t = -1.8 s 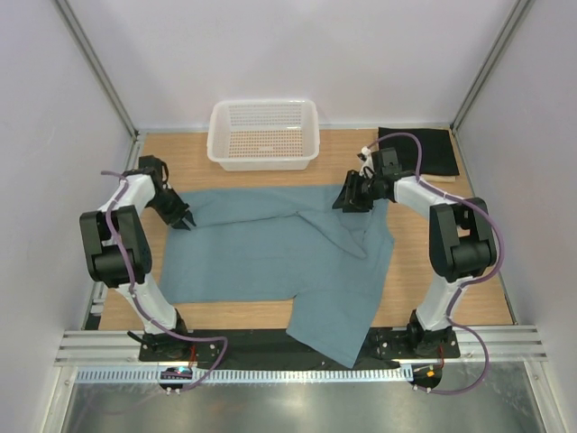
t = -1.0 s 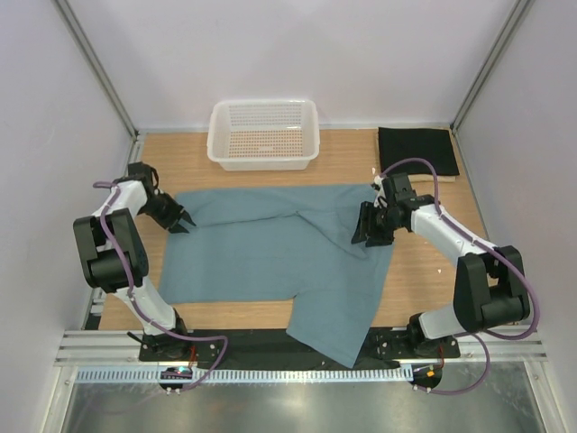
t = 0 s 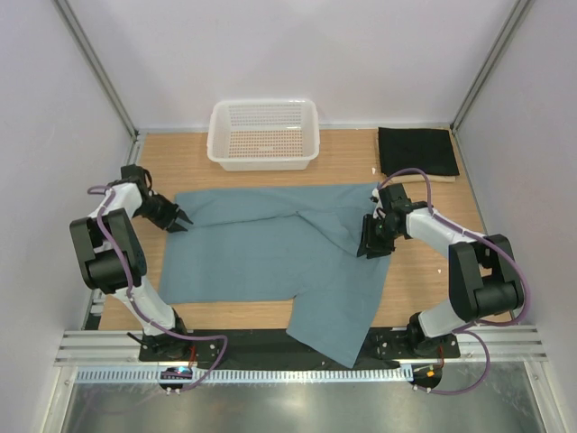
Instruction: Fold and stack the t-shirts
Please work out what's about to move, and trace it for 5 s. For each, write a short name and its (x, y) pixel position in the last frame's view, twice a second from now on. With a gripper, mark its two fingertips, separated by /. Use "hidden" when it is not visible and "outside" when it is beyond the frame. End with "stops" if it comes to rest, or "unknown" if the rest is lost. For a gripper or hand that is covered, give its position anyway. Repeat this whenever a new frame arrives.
blue-grey t-shirt: (287, 259) (287, 259) (287, 259) (287, 258) (288, 256) (288, 251) (289, 245) (288, 251) (287, 256) stops
robot's left gripper: (187, 229)/(191, 223) (181, 228)/(185, 221) (175, 230)/(179, 224) (177, 229)/(177, 228) (171, 209)/(171, 209) (171, 184)/(171, 184) (175, 169)/(175, 169) (178, 192)/(178, 192) (177, 212)/(177, 212) (175, 216)/(175, 216) (171, 223)/(176, 218)
robot's right gripper: (358, 255)/(367, 256) (358, 255)/(364, 256) (357, 256)/(363, 257) (359, 255)/(360, 255) (372, 202)/(372, 202) (378, 162)/(378, 162) (383, 147)/(383, 147) (373, 169)/(373, 169) (374, 198)/(374, 198) (372, 208)/(372, 208) (366, 200)/(377, 209)

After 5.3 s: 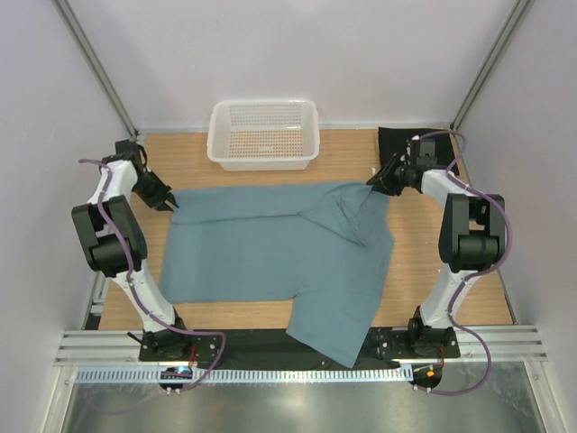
robot's left gripper: (175, 209)/(178, 206) (194, 203)/(196, 201) (194, 208)/(196, 207) (191, 215)/(192, 214) (190, 215)/(191, 214) (193, 206)/(198, 203) (197, 212)/(201, 209) (199, 213)/(203, 210) (195, 214)/(200, 210) (192, 215)/(196, 212) (191, 217)/(196, 213)
robot's right gripper: (368, 184)/(372, 188) (366, 185)/(371, 190) (367, 188)/(372, 193) (370, 189)/(370, 189) (374, 181)/(376, 182) (360, 207)/(369, 211) (349, 218)/(359, 223) (333, 204)/(343, 207) (329, 206)/(335, 208) (328, 210)/(329, 210) (307, 230)/(313, 231)

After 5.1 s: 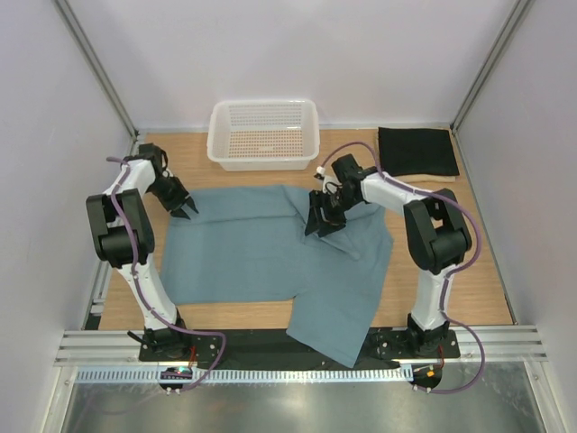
robot's left gripper: (191, 217)/(197, 212) (251, 213)/(258, 210) (290, 235)/(302, 233) (302, 238)/(310, 237) (309, 238)/(309, 238) (312, 238)/(312, 238) (314, 238)/(314, 238) (315, 237)/(315, 237) (314, 237)/(314, 237) (311, 243)/(311, 243) (306, 253)/(306, 253)
robot's right gripper: (307, 234)/(319, 235) (359, 207)/(367, 212) (374, 204)/(385, 212) (376, 204)/(385, 210) (373, 204)/(381, 210) (377, 188)/(383, 196) (380, 185)/(384, 194) (376, 196)/(383, 208) (364, 195)/(370, 205) (368, 180)/(368, 187) (374, 176)/(374, 182)

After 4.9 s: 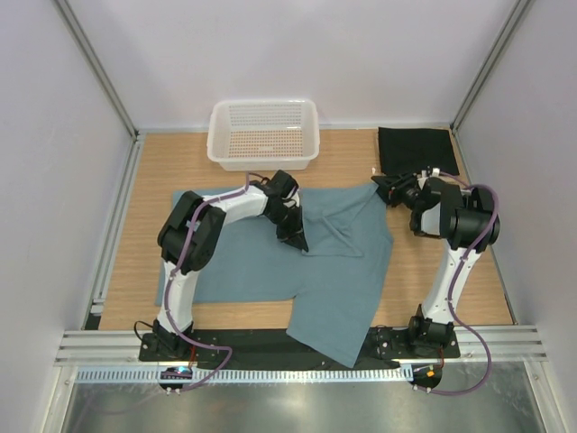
robot's left gripper: (308, 250)/(308, 250) (305, 255)/(305, 255) (305, 254)/(306, 253) (302, 245)/(303, 245) (302, 248)/(303, 248) (303, 248)/(304, 248) (303, 248)/(304, 248) (300, 250)/(301, 250) (300, 251)/(301, 250) (297, 254)/(300, 253) (259, 211)/(265, 210)
robot's right gripper: (373, 178)/(373, 184) (373, 175)/(374, 181) (386, 171)/(395, 182) (354, 250)/(361, 254) (353, 251)/(358, 254) (354, 255)/(360, 258) (358, 259)/(358, 259) (358, 268)/(358, 268) (360, 272)/(360, 272) (361, 276)/(362, 277) (371, 197)/(385, 205)

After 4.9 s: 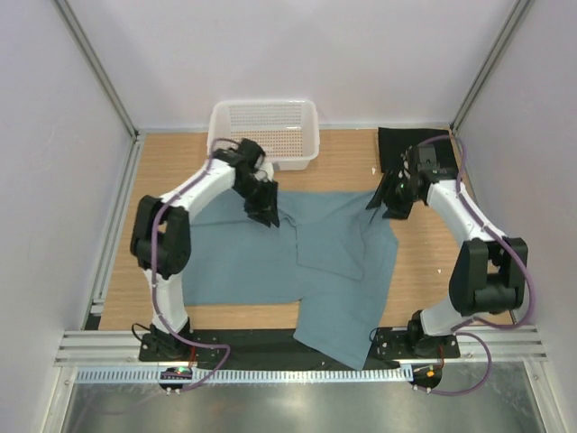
robot's left gripper: (271, 225)/(278, 224) (205, 201)/(209, 198) (204, 213)/(207, 210) (194, 224)/(197, 221) stops
robot's right gripper: (368, 208)/(383, 216) (379, 188)/(388, 195) (378, 189)/(385, 193) (377, 193)/(380, 195) (381, 188)/(382, 188) (379, 187)/(387, 192) (369, 213)/(372, 215) (367, 219)/(370, 221) (375, 220)/(375, 220) (381, 218)/(385, 220) (359, 251)/(367, 255)

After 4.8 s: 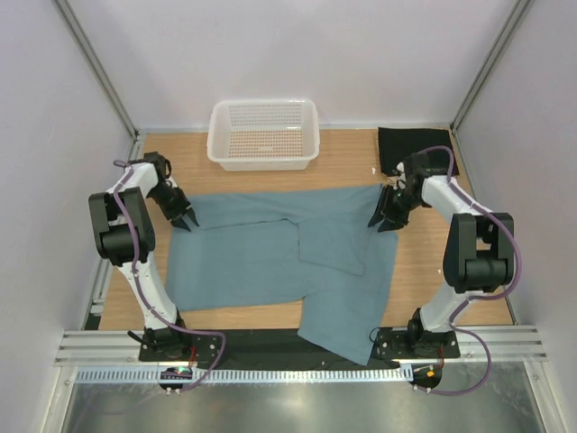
robot's left gripper: (192, 229)/(198, 225) (190, 228)/(196, 224) (189, 230)/(195, 226) (187, 235)/(191, 232) (180, 233)/(189, 227) (176, 231)/(184, 225) (174, 231)/(185, 223) (167, 193)/(177, 185) (178, 202)/(184, 198) (180, 201)/(183, 199) (183, 198)/(183, 198)
robot's right gripper: (369, 226)/(377, 231) (360, 263)/(367, 268) (358, 269)/(362, 271) (370, 267)/(370, 267) (371, 265)/(371, 266) (367, 248)/(376, 253) (373, 193)/(383, 197) (380, 176)/(389, 180) (378, 180)/(387, 184) (376, 182)/(384, 186) (377, 184)/(378, 184)

